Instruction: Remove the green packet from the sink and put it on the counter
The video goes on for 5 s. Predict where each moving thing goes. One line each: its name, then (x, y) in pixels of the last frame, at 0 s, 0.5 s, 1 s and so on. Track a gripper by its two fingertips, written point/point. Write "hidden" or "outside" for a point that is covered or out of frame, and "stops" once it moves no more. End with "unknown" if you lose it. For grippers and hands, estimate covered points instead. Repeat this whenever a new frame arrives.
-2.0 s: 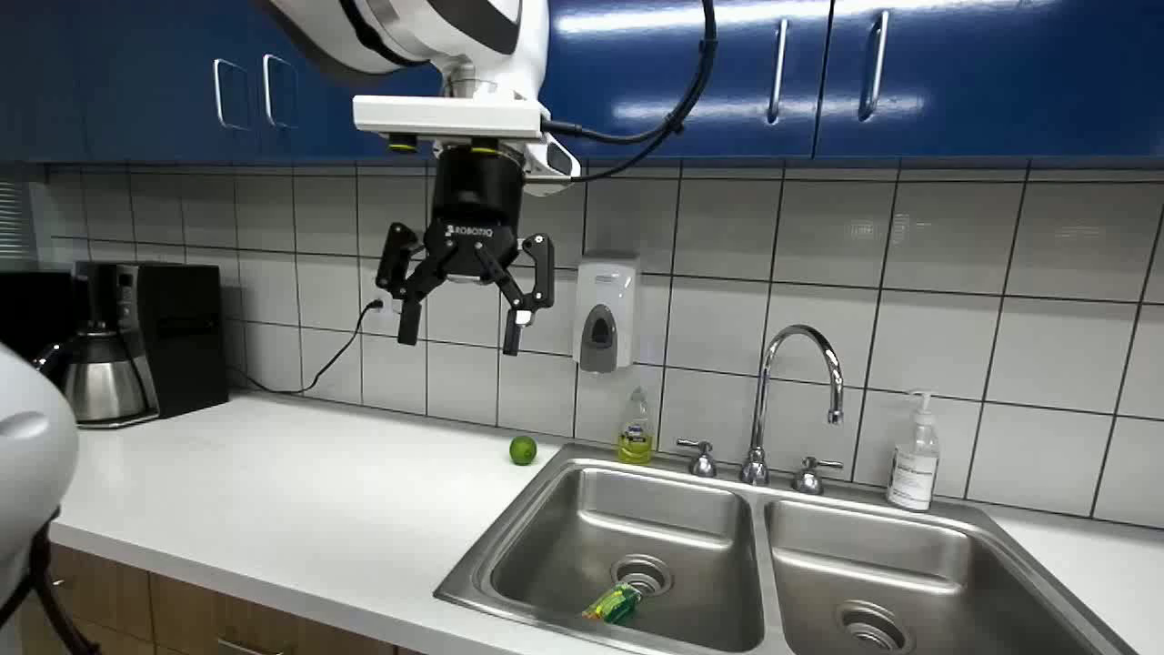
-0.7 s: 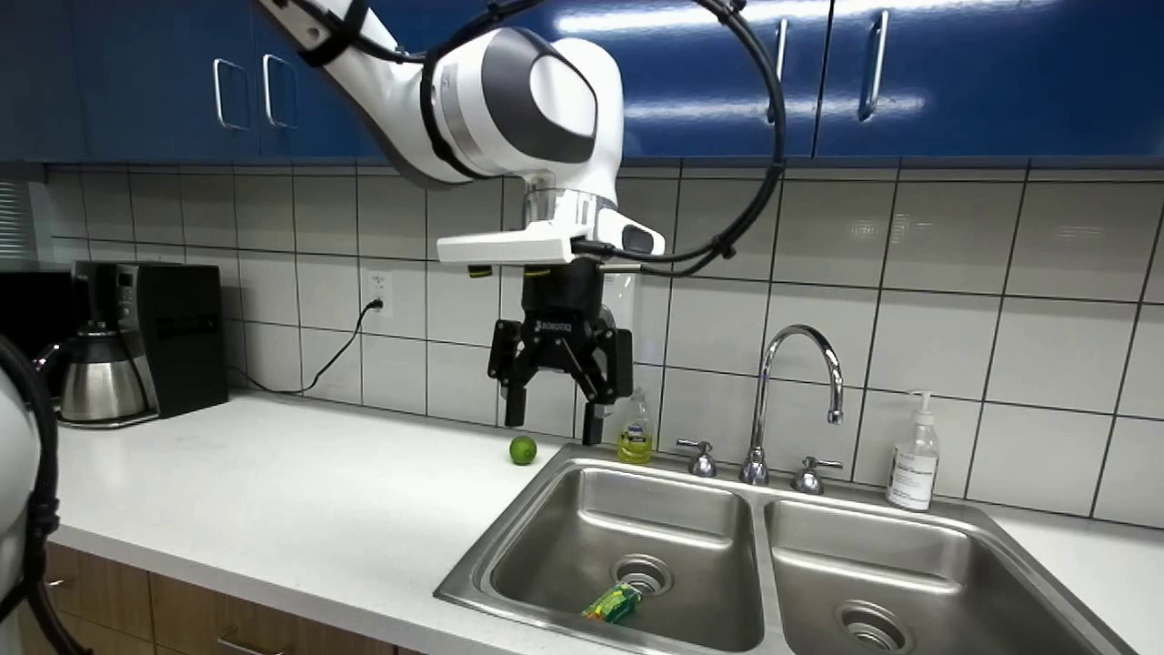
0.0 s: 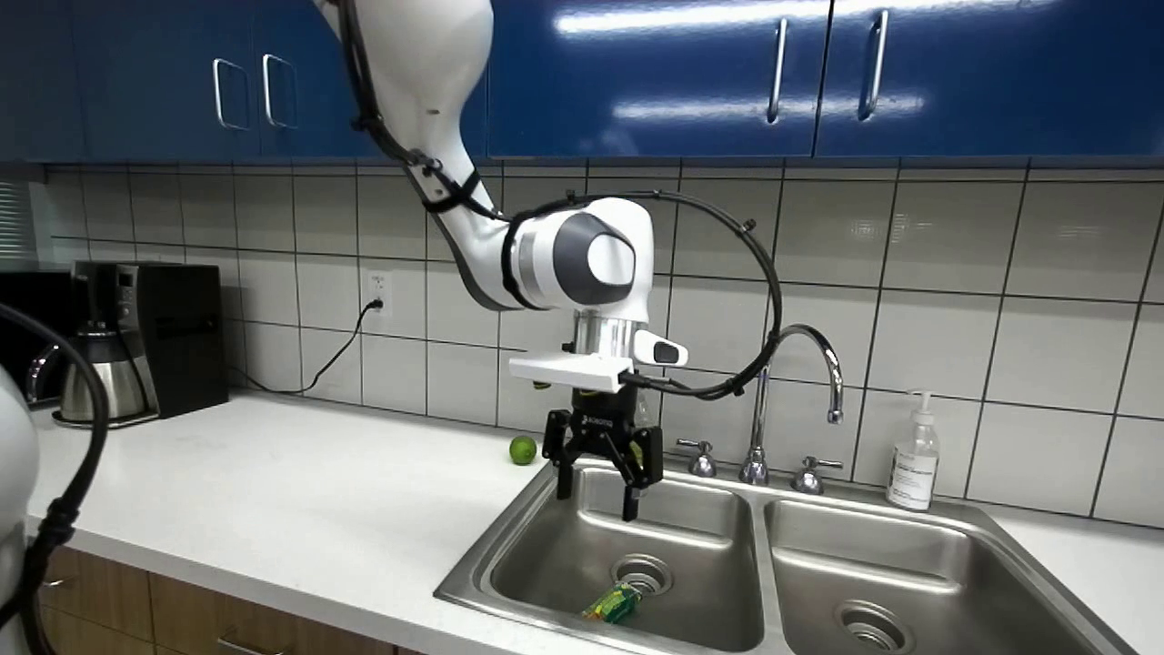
gripper: (630, 518)/(566, 501) (647, 542)/(590, 530) (651, 565)/(597, 556) (653, 583)/(600, 574) (653, 582)/(600, 574) (646, 595)/(597, 582) (638, 607)/(593, 590) (634, 606)/(591, 590) (628, 611)/(586, 595) (638, 608)/(596, 592) (637, 613)/(595, 595)

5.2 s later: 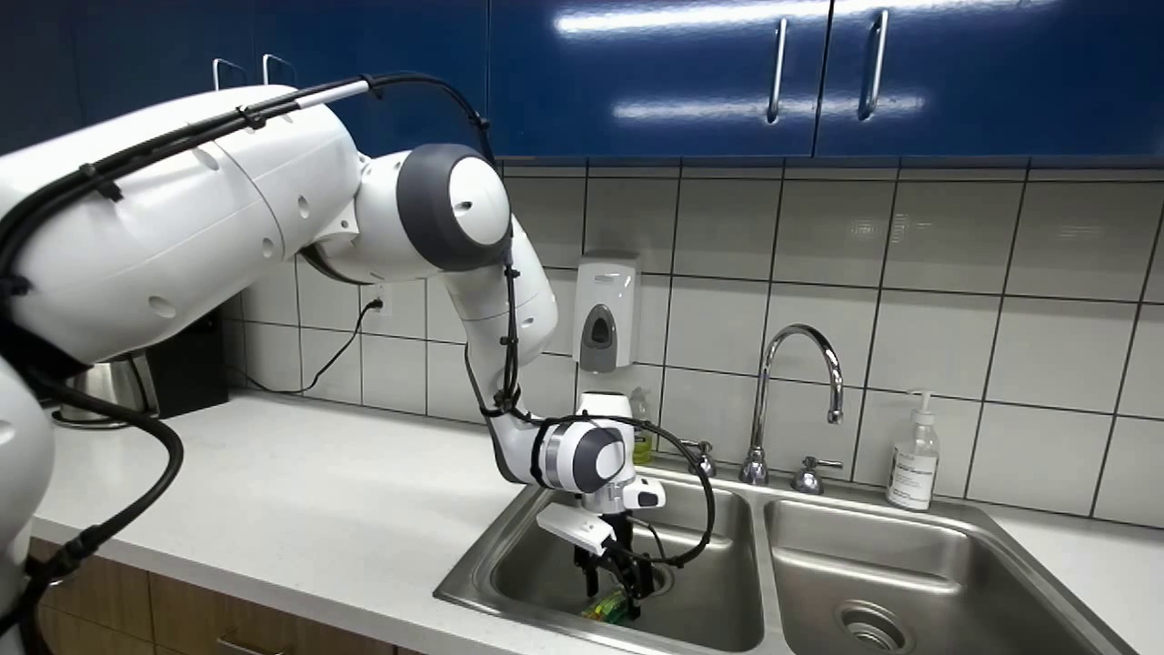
gripper: (635, 616)/(594, 597) (633, 618)/(591, 596) (631, 618)/(588, 596) (630, 622)/(587, 599) (633, 625)/(589, 603) (636, 624)/(593, 602) (635, 620)/(591, 600) (634, 621)/(590, 602) (636, 625)/(595, 608) (627, 622)/(609, 615) (628, 617)/(612, 611)

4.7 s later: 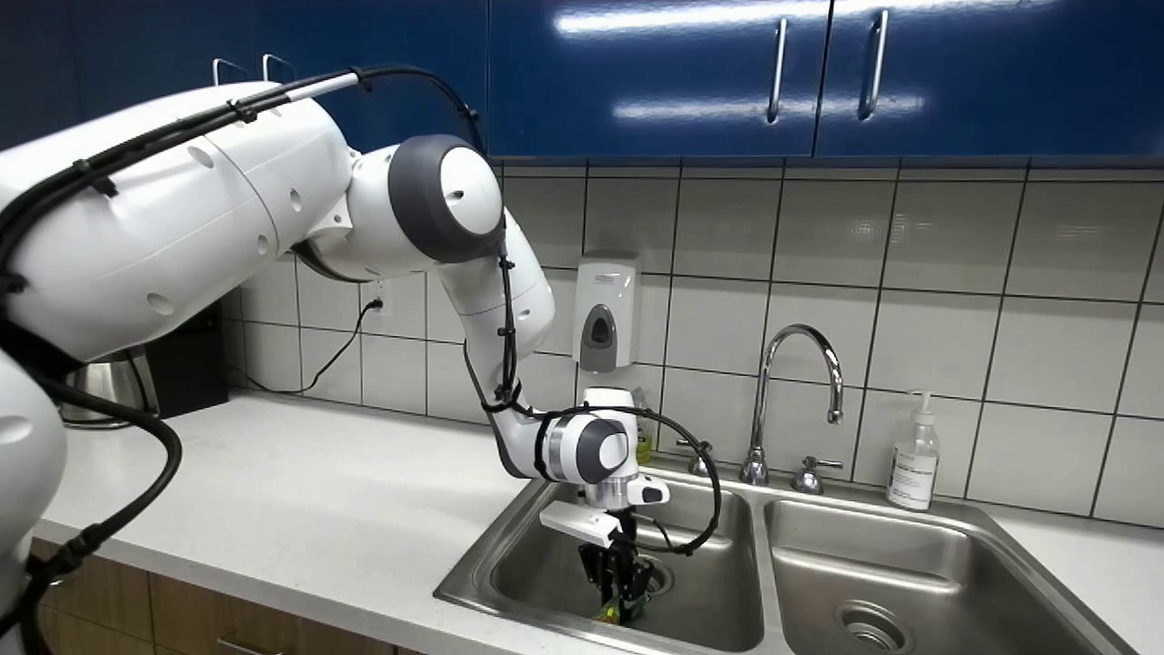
green snack packet: (620, 606) (620, 592) (626, 555) (613, 524) (582, 504) (523, 504) (473, 508) (437, 516) (427, 521) stops
gripper: (626, 621)/(610, 614) (632, 603)/(616, 597) (639, 559)/(622, 554) (626, 528)/(609, 525) (595, 507)/(577, 507) (537, 505)/(518, 508) (485, 506)/(466, 510) (442, 515)/(422, 521) (436, 517)/(411, 526) (448, 506)/(394, 524) (460, 483)/(405, 501)

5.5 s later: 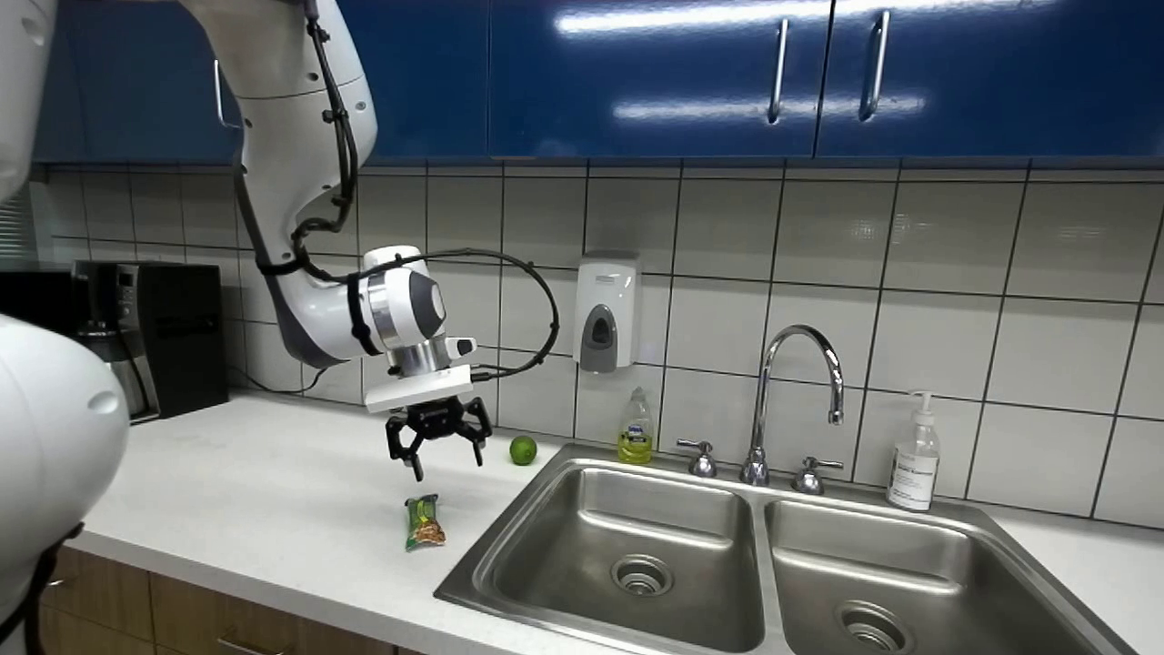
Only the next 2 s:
gripper: (478, 463)/(423, 478) (490, 470)/(434, 474) (466, 471)/(410, 468) (445, 481)/(384, 478) (425, 487)/(355, 488)

